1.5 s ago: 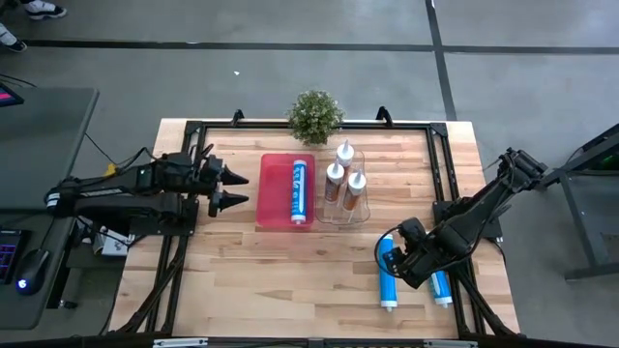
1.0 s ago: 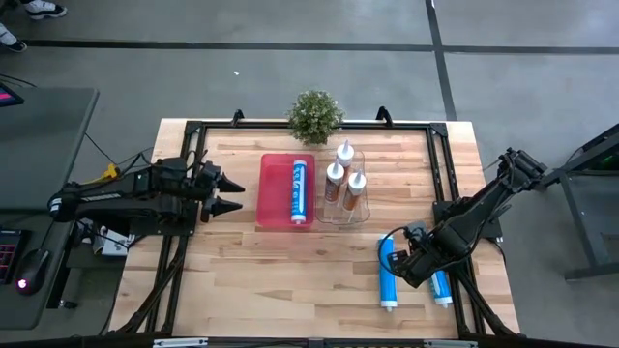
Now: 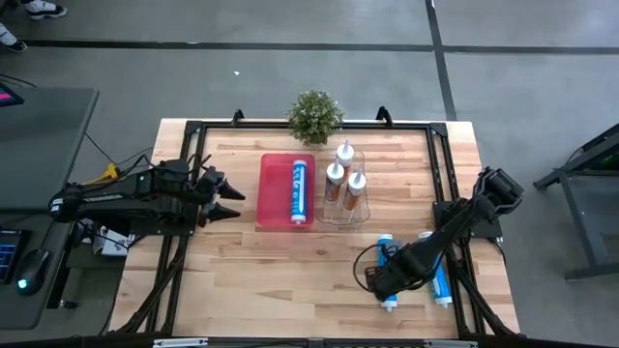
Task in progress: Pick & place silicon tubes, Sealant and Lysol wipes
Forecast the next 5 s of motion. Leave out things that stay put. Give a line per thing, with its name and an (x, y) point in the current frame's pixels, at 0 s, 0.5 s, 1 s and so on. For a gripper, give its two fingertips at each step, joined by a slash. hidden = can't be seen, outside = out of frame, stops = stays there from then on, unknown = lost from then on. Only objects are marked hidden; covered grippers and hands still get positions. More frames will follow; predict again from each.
blue silicone tube: (387, 273) (387, 273) (387, 273) (387, 272) (389, 272) (390, 272) (384, 272) (370, 272) (342, 270) (316, 279) (303, 277)
robot's left gripper: (244, 199)/(240, 214) (233, 196)/(228, 211) (229, 195)/(224, 210) stops
robot's right gripper: (386, 279)/(401, 276) (384, 276)/(399, 274) (384, 275)/(404, 273) (380, 272)/(403, 270) (376, 273)/(398, 272) (380, 274)/(397, 274) (382, 275)/(395, 273) (367, 271)/(378, 270) (330, 273)/(340, 270) (306, 282)/(317, 278) (291, 278)/(303, 274)

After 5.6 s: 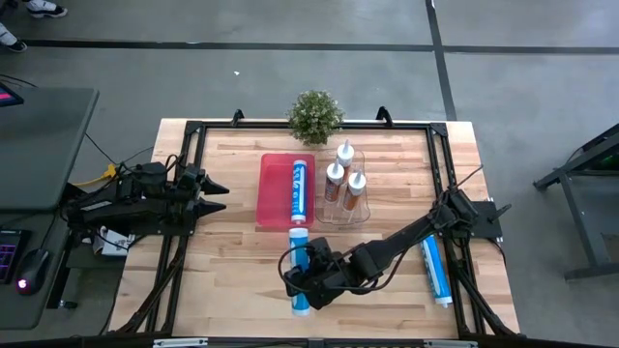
blue silicone tube: (299, 272) (295, 268) (291, 264) (292, 265) (295, 268) (297, 271) (301, 278) (301, 286) (298, 289) (297, 292) (289, 293)
robot's left gripper: (229, 192)/(226, 207) (229, 190)/(226, 205) (232, 189)/(227, 209) (240, 189)/(238, 207) (253, 204)/(243, 225) (269, 219)/(256, 238) (283, 235)/(270, 254) (284, 247)/(269, 263) (289, 251)/(276, 265) (292, 259)/(277, 271) (291, 269)/(277, 276)
robot's right gripper: (288, 273)/(300, 269) (285, 271)/(296, 266) (280, 266)/(291, 262) (282, 262)/(294, 258) (287, 265)/(299, 261) (289, 275)/(301, 270) (288, 281)/(300, 276) (292, 289)/(303, 284) (288, 293)/(299, 289) (287, 292)/(298, 289) (280, 294)/(291, 291)

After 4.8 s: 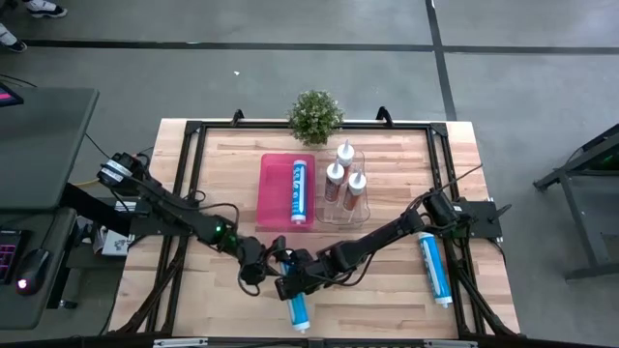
blue silicone tube: (293, 294) (282, 291) (282, 289) (280, 284) (268, 275) (261, 248) (270, 205) (280, 187) (279, 188) (286, 192) (289, 192)
robot's left gripper: (292, 267)/(278, 276) (292, 270)/(278, 277) (289, 268)/(280, 273) (284, 268)/(275, 275) (273, 261)/(264, 266) (265, 231)/(253, 236) (267, 182)/(256, 187) (279, 165)/(268, 169) (277, 168)/(265, 171) (289, 167)/(270, 174) (283, 162)/(270, 169)
robot's right gripper: (283, 293)/(294, 290) (272, 291)/(283, 288) (271, 290)/(281, 288) (270, 293)/(285, 289) (284, 310)/(301, 301) (301, 313)/(319, 302) (304, 312)/(321, 300) (305, 314)/(322, 301) (309, 318)/(325, 302) stops

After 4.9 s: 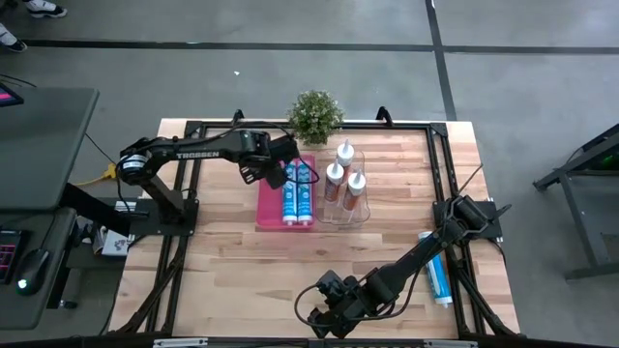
blue silicone tube: (435, 269) (435, 269) (435, 269) (435, 269) (435, 269) (437, 268) (429, 266) (421, 265) (413, 265) (408, 264) (403, 268)
robot's left gripper: (284, 159)/(270, 167) (273, 184)/(272, 184) (265, 210)/(265, 210) (259, 246)/(259, 246) (249, 270)/(249, 270) stops
robot's right gripper: (310, 319)/(325, 304) (338, 296)/(357, 282) (392, 289)/(415, 278) (428, 300)/(454, 293) (430, 296)/(455, 290) (425, 291)/(448, 286) (419, 296)/(441, 291) (401, 289)/(423, 287) (398, 280)/(418, 280) (401, 280)/(414, 280) (396, 288)/(410, 286)

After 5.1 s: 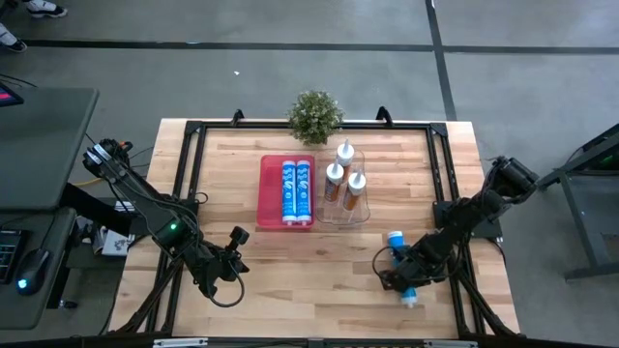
blue silicone tube: (402, 269) (397, 286) (370, 302) (339, 303) (322, 297) (287, 303) (281, 301) (281, 292) (279, 285) (277, 285) (269, 284)
robot's left gripper: (248, 270)/(248, 270) (248, 270)/(248, 270) (248, 270)/(248, 270) (251, 270)/(251, 270) (260, 263)/(260, 263) (265, 261)/(265, 261) (259, 260)/(259, 260) (259, 259)/(259, 259) (265, 255)/(261, 256) (277, 253)/(262, 259) (277, 258)/(261, 263)
robot's right gripper: (397, 291)/(410, 289) (393, 310)/(406, 307) (366, 325)/(378, 321) (335, 328)/(346, 323) (315, 323)/(326, 318) (284, 329)/(294, 325) (273, 328)/(284, 323) (272, 310)/(284, 306) (272, 309)/(283, 305) (271, 309)/(282, 305) (259, 307)/(270, 303)

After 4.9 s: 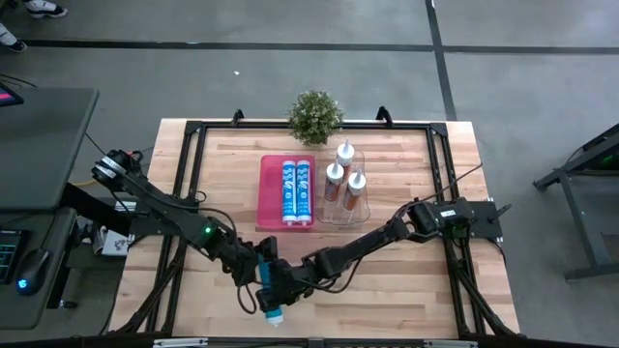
blue silicone tube: (269, 284) (269, 284) (269, 284) (267, 283) (261, 279) (255, 264) (257, 235) (267, 198) (270, 193) (272, 190) (275, 193)
robot's left gripper: (277, 259)/(260, 264) (277, 258)/(263, 261) (275, 258)/(264, 261) (271, 257)/(261, 260) (267, 257)/(256, 261) (254, 246)/(242, 247) (254, 212)/(242, 215) (268, 175)/(255, 178) (274, 161)/(262, 163) (276, 166)/(264, 167) (277, 170)/(265, 171)
robot's right gripper: (262, 307)/(272, 303) (260, 307)/(271, 303) (261, 306)/(271, 303) (260, 306)/(271, 302) (259, 316)/(274, 309) (292, 312)/(309, 302) (325, 310)/(343, 299) (348, 317)/(367, 307) (367, 320)/(387, 310) stops

